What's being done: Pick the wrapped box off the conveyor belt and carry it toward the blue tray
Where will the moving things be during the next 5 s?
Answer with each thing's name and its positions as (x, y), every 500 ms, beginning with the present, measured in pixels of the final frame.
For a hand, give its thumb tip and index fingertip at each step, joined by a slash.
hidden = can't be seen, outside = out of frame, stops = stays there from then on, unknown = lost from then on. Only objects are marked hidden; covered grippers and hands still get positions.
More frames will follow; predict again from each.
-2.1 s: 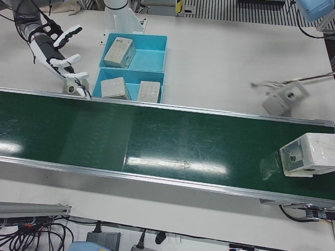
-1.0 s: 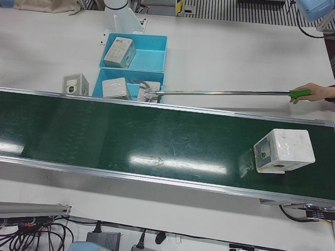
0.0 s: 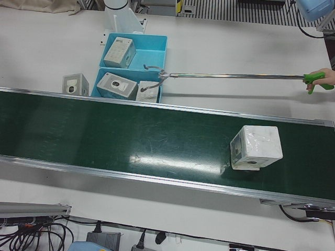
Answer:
large plastic-wrapped white box: (255, 148) (242, 146) (229, 144) (216, 143) (202, 142) (189, 140) (174, 138) (161, 137) (147, 136) (134, 134) (121, 132)
metal reacher with green handle: (238, 78) (226, 83) (265, 67) (305, 68) (317, 95) (325, 113) (325, 112) (319, 108) (301, 100) (254, 81) (208, 63)
small white camera box: (117, 88) (115, 88) (165, 63) hidden hidden hidden hidden hidden hidden hidden hidden
small white box with printed text: (148, 93) (146, 93) (153, 93) (158, 94) stops
blue plastic tray: (127, 88) (127, 88) (132, 88) (136, 88) stops
human hand on the right: (309, 74)/(307, 89) (296, 78)/(296, 91) outside outside outside outside outside outside outside outside (256, 63)/(255, 73)

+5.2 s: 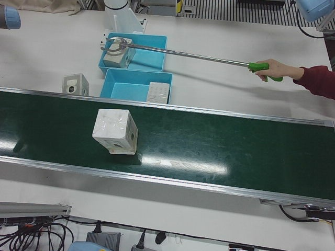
large plastic-wrapped white box: (116, 132) (104, 130) (92, 129) (79, 127) (67, 125) (55, 124) (44, 123) (34, 119) (29, 112) (25, 104) (31, 90)
metal reacher with green handle: (192, 56) (195, 55) (198, 52) (206, 47) (224, 41) (237, 36) (241, 35) (251, 40) (273, 60) (296, 80) (308, 91)
small white and teal camera box: (119, 53) (119, 53) (119, 53) (121, 54) (124, 57) (130, 52) (140, 32) (166, 28) (225, 63) (283, 98) (315, 117)
left five-fingered robot hand: outside outside outside outside outside (5, 81)/(4, 145) (10, 84)/(8, 145) (12, 86)/(13, 143) (10, 85)/(16, 138) (8, 83)/(19, 133) (18, 72)/(30, 116)
human hand on the right: (256, 63)/(255, 73) (256, 61)/(256, 71) (259, 56)/(258, 66) (269, 48)/(268, 59) (290, 38)/(290, 50) (306, 34)/(306, 47) (312, 43)/(312, 55) (316, 49)/(315, 60) outside outside outside

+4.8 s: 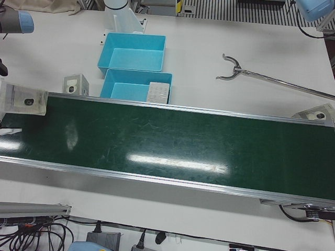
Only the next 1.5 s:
large plastic-wrapped white box: (22, 99) (42, 80) (61, 60) (77, 44)
left five-fingered robot hand: (7, 83)/(21, 130) (30, 60)/(40, 99) (53, 37)/(59, 68) (73, 17)/(74, 42)

